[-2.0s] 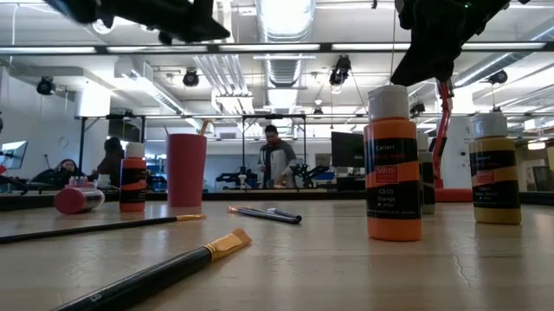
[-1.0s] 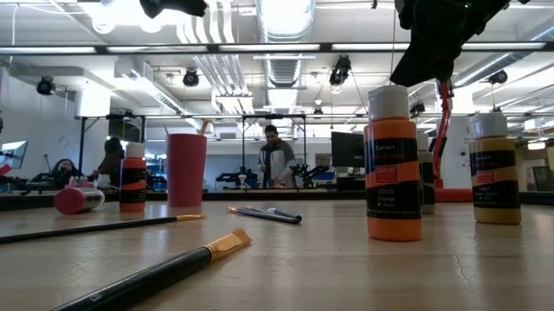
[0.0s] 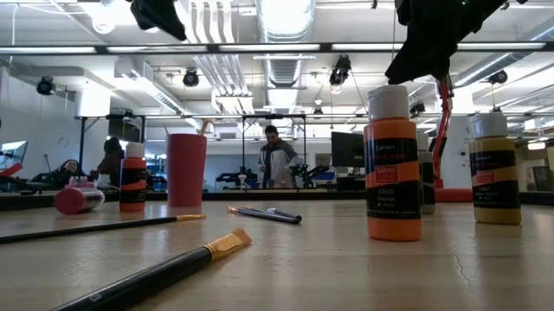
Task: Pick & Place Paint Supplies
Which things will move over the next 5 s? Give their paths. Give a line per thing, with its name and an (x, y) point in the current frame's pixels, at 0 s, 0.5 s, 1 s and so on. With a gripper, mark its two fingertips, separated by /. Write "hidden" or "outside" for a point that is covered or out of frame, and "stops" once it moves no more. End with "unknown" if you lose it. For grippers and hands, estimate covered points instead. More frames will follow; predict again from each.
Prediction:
robot's left gripper: (184, 41)/(183, 34) (170, 76)/(168, 73) (175, 87)/(174, 86) (163, 89)/(161, 89) (86, 45)/(82, 37) outside outside outside outside outside outside
robot's right gripper: (387, 76)/(389, 84) (387, 72)/(389, 80) (403, 95)/(403, 106) (392, 94)/(392, 100) (392, 93)/(392, 97) (389, 100)/(395, 104) (390, 111)/(398, 114) (395, 120)/(406, 122) (392, 117)/(402, 119) stops

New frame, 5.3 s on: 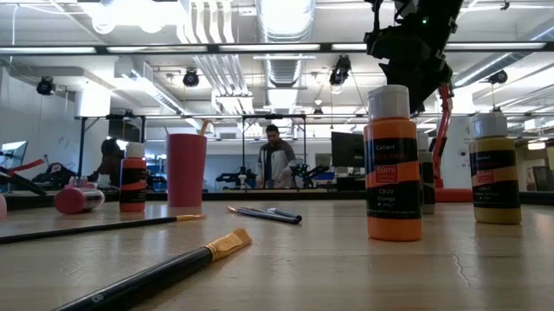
dark green paint bottle: hidden (3, 65) (88, 36) (152, 32) (215, 28) (251, 26) (283, 27) (302, 26) (306, 25) stops
robot's left gripper: outside outside (104, 38)/(99, 26) (198, 42)/(199, 29) (229, 32)/(230, 20) (258, 33)/(259, 21) (287, 33)/(289, 22) (307, 30)/(309, 19) (311, 24)/(312, 11) stops
robot's right gripper: (389, 117)/(402, 119) (367, 106)/(377, 111) (309, 30)/(311, 51) outside/(306, 8) outside outside/(319, 1) outside outside/(335, 1) outside outside outside

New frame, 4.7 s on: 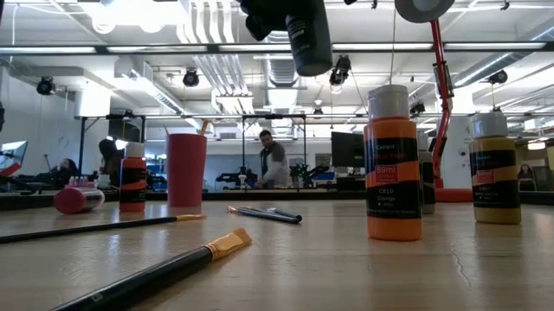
dark green paint bottle: (307, 24) (307, 25) (306, 26) (312, 27) (359, 24) (433, 16) hidden hidden hidden hidden hidden
robot's left gripper: (309, 27)/(311, 15) (309, 28)/(310, 16) (308, 29)/(309, 17) (306, 33)/(307, 18) (268, 25)/(266, 6) (238, 12)/outside (235, 16)/outside stops

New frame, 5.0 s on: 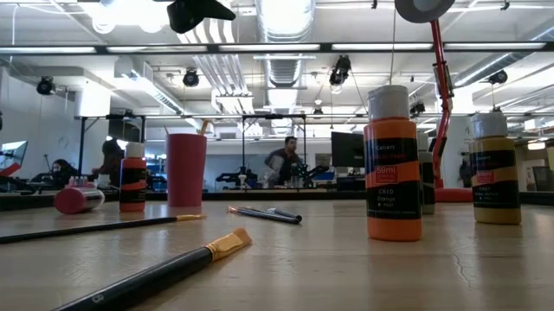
robot's left gripper: (234, 17)/outside (236, 14)/outside (238, 11)/outside (239, 10)/outside (240, 9)/outside (240, 8)/outside (237, 13)/outside (221, 6)/(225, 1) (223, 4)/outside (218, 13)/(224, 7) (231, 26)/(236, 22)
robot's right gripper: outside outside outside outside outside outside outside outside outside outside/(416, 12) (427, 3)/(427, 24)

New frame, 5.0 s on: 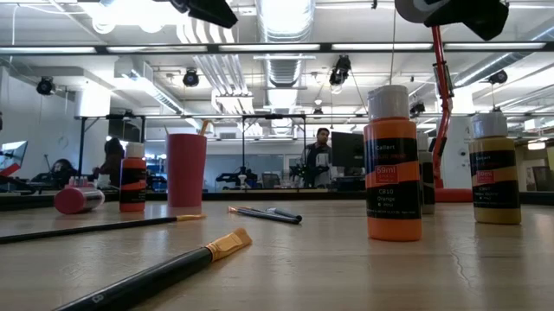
robot's left gripper: (231, 26)/(236, 22) (236, 25)/(242, 16) (234, 22)/(239, 12) (231, 19)/(237, 8) (231, 19)/(237, 8) (231, 19)/(237, 8) (230, 20)/(236, 10) (229, 23)/(234, 13) (228, 27)/(233, 17) (228, 27)/(233, 17) (225, 31)/(229, 22)
robot's right gripper: (427, 3)/(427, 24) (446, 3)/(441, 26) (440, 48)/(439, 66) (441, 69)/(438, 81) (432, 98)/(431, 108) (425, 117)/(425, 126) (417, 145)/(417, 149) (415, 148)/(415, 151) (406, 124)/(405, 131) (410, 124)/(406, 132) (415, 142)/(409, 148)

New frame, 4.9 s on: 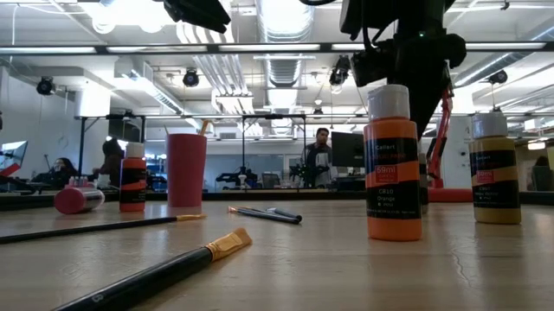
grey paint bottle: (415, 175) (415, 175) (415, 175) (414, 175) (416, 162) (427, 113) hidden hidden hidden hidden hidden
robot's right gripper: (413, 141)/(408, 146) (412, 145)/(408, 149) (410, 146)/(407, 150) (410, 149)/(406, 152) (413, 145)/(410, 147) (436, 69)/(429, 75) outside/(533, 6) outside outside outside outside

